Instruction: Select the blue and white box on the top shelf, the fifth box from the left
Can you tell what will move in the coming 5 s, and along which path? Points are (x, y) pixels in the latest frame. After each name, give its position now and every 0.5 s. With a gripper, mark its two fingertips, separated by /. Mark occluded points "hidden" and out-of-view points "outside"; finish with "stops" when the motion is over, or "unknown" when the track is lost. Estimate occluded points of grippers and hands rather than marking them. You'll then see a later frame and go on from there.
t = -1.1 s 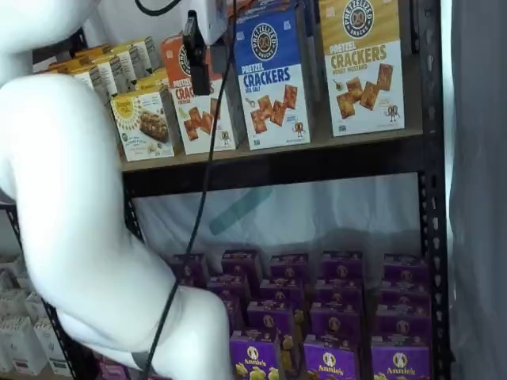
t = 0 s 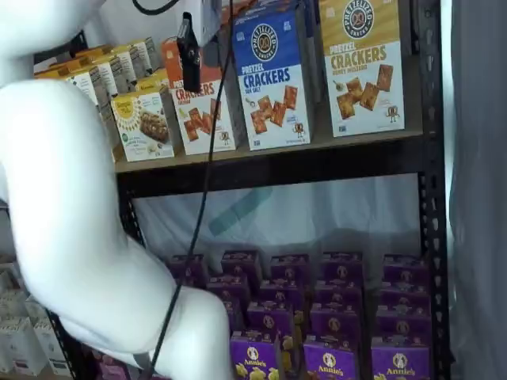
robot gripper: (192, 91)/(212, 66) (192, 66)/(211, 43) (200, 42)/(219, 22) (217, 35)/(233, 16) (231, 37)/(245, 19) (243, 43)/(255, 25) (250, 48)/(261, 30) (251, 51)/(262, 33) (251, 53)/(263, 34) (252, 53)/(263, 36) (252, 53)/(261, 39)

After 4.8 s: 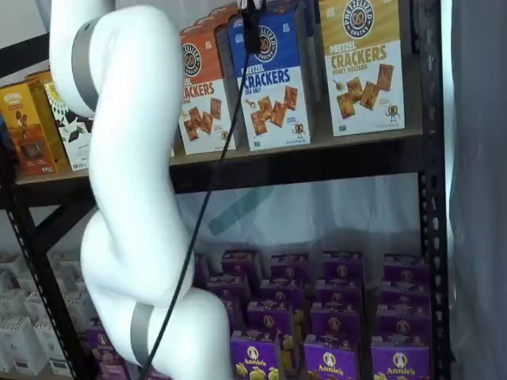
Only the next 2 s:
blue and white cracker box: (273, 79) (271, 79) (263, 78) (259, 94) (256, 107)
robot gripper: (253, 53)/(262, 38) (251, 53)/(260, 40) (244, 48)/(253, 36) (237, 65)/(246, 51) (231, 78)/(241, 63)

